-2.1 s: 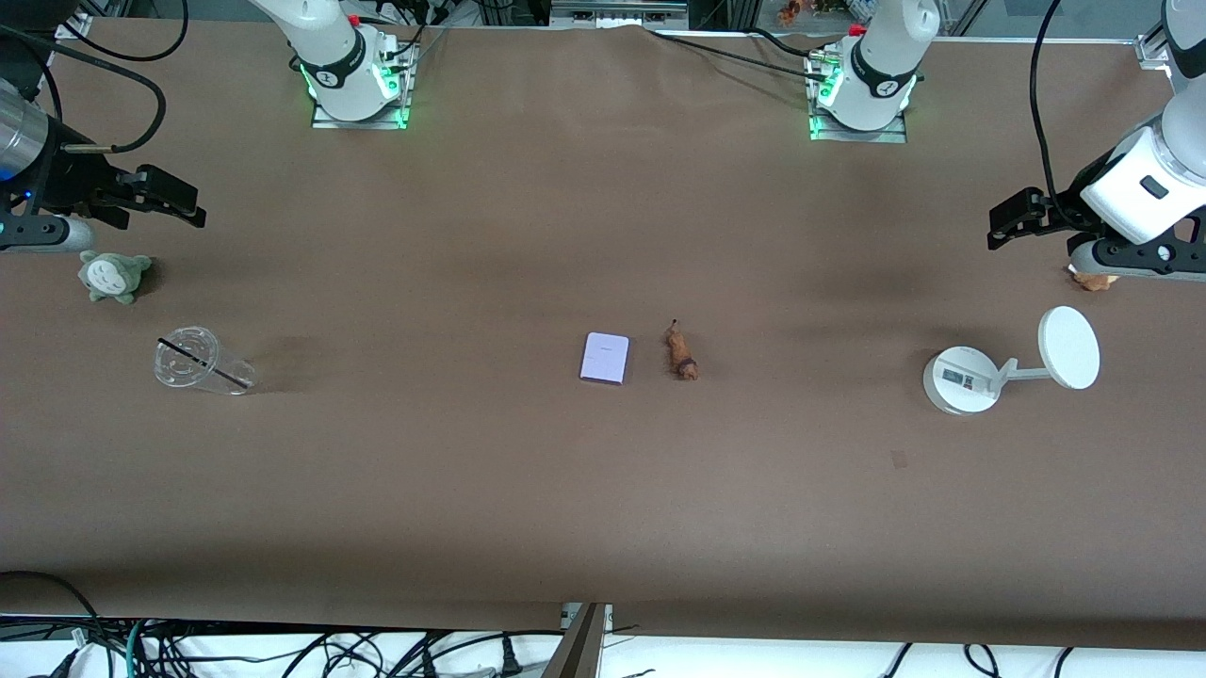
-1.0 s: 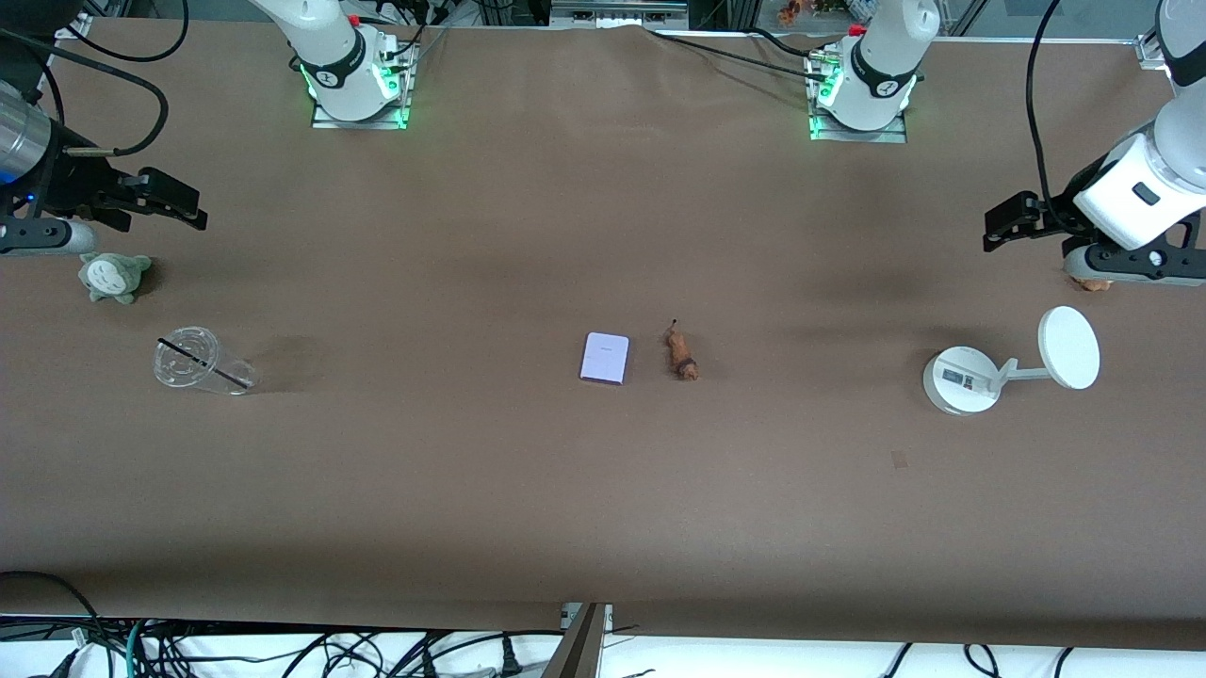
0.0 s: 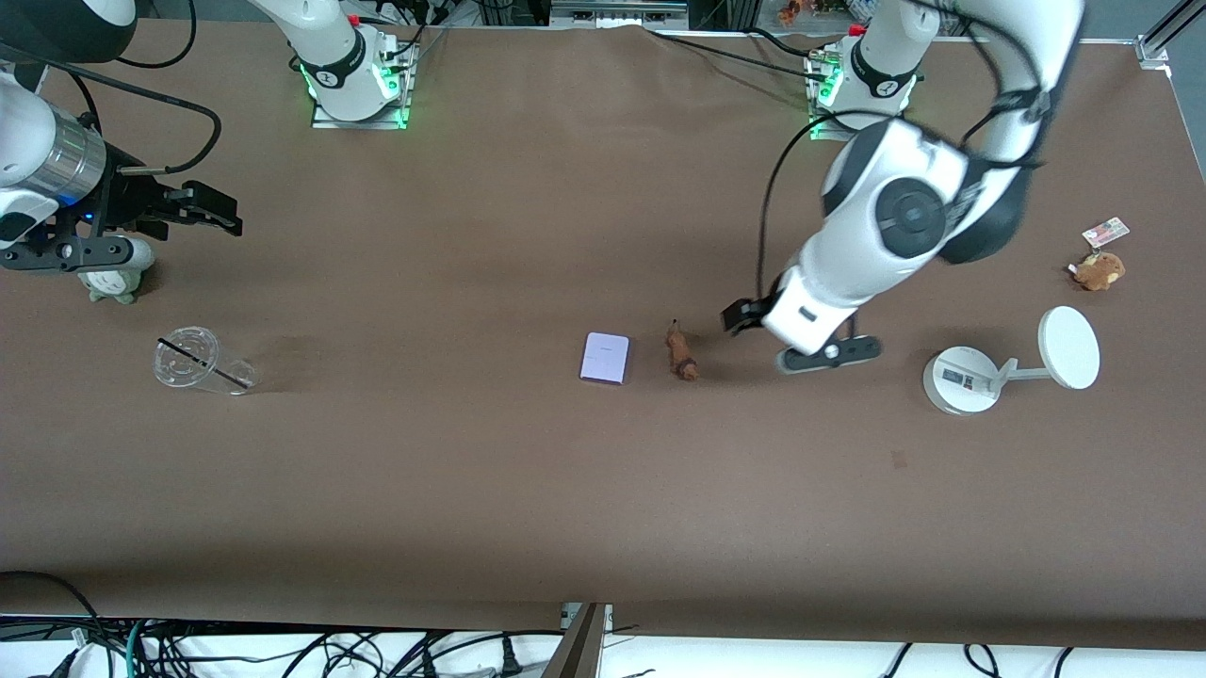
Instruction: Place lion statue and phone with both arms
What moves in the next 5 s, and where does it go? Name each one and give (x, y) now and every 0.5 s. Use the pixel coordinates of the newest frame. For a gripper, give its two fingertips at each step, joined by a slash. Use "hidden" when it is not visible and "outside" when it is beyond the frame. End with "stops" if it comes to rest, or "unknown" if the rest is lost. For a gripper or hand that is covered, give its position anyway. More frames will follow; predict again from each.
brown lion statue: (680, 352) hidden hidden hidden hidden hidden (896, 381) (887, 377) stops
robot's left gripper: (737, 329)/(793, 321) (671, 359)/(722, 353) (657, 362)/(705, 357) (667, 362)/(690, 360) (733, 378)/(754, 376) (877, 379)/(898, 380) (889, 384)/(908, 386) (877, 382)/(897, 385) (872, 379)/(924, 388) (947, 364)/(1014, 373) (1048, 295)/(1131, 297)
robot's right gripper: (169, 234)/(236, 230) (171, 234)/(239, 229) (175, 233)/(243, 229) (175, 234)/(243, 229) (175, 234)/(243, 229) (191, 230)/(259, 230) (319, 245)/(387, 248) (453, 314)/(515, 318) (518, 358)/(574, 358) (566, 373)/(617, 370) (572, 375)/(621, 372)

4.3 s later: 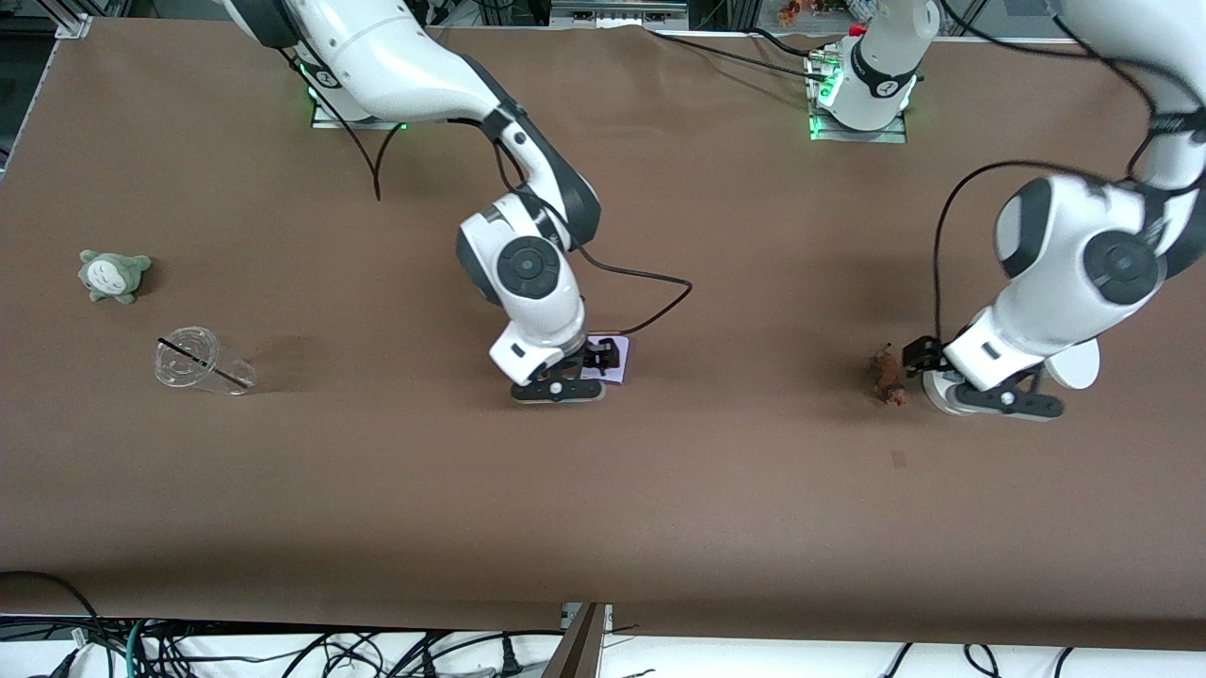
lavender folded phone: (605, 358) (605, 358) (605, 358) (605, 358) (604, 359) (566, 356) (446, 333) (297, 309) (233, 322) (265, 349) (290, 366)
robot's left gripper: (909, 375)/(968, 384) (1025, 342)/(1105, 346) (1043, 278)/(1126, 280) (1036, 277)/(1117, 280) (1039, 276)/(1120, 279) (1028, 253)/(1110, 256) (1011, 242)/(1090, 246) stops
robot's right gripper: (546, 372)/(599, 370) (571, 376)/(621, 373) (574, 372)/(622, 371) (578, 366)/(626, 366) (581, 367)/(624, 368) (563, 372)/(608, 375) (406, 343)/(462, 339) (246, 315)/(308, 305) (209, 339)/(263, 329) (245, 364)/(293, 355) (268, 380)/(313, 372)

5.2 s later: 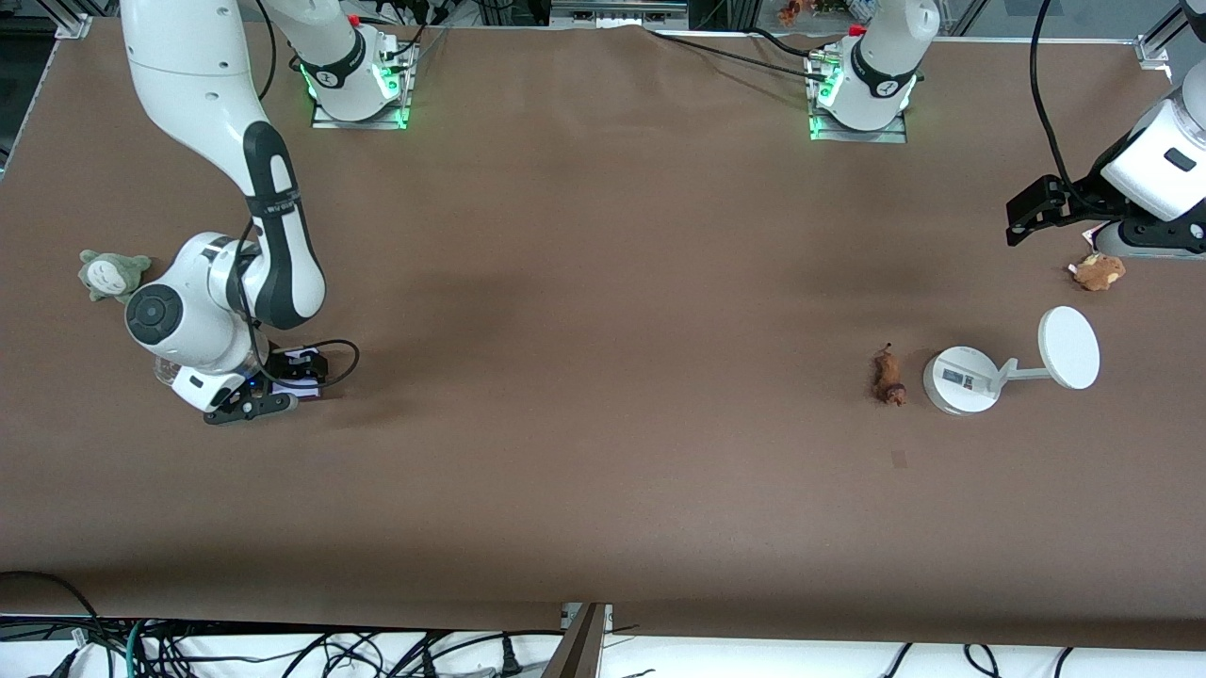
robot's right gripper: (275, 386)/(318, 377) (284, 389)/(326, 380) (280, 390)/(328, 379) (282, 382)/(329, 369) (249, 349)/(296, 335) (192, 298)/(249, 286) (153, 251)/(223, 243) (162, 253)/(234, 244) (160, 251)/(231, 243) (157, 253)/(226, 244) (132, 243)/(203, 233)

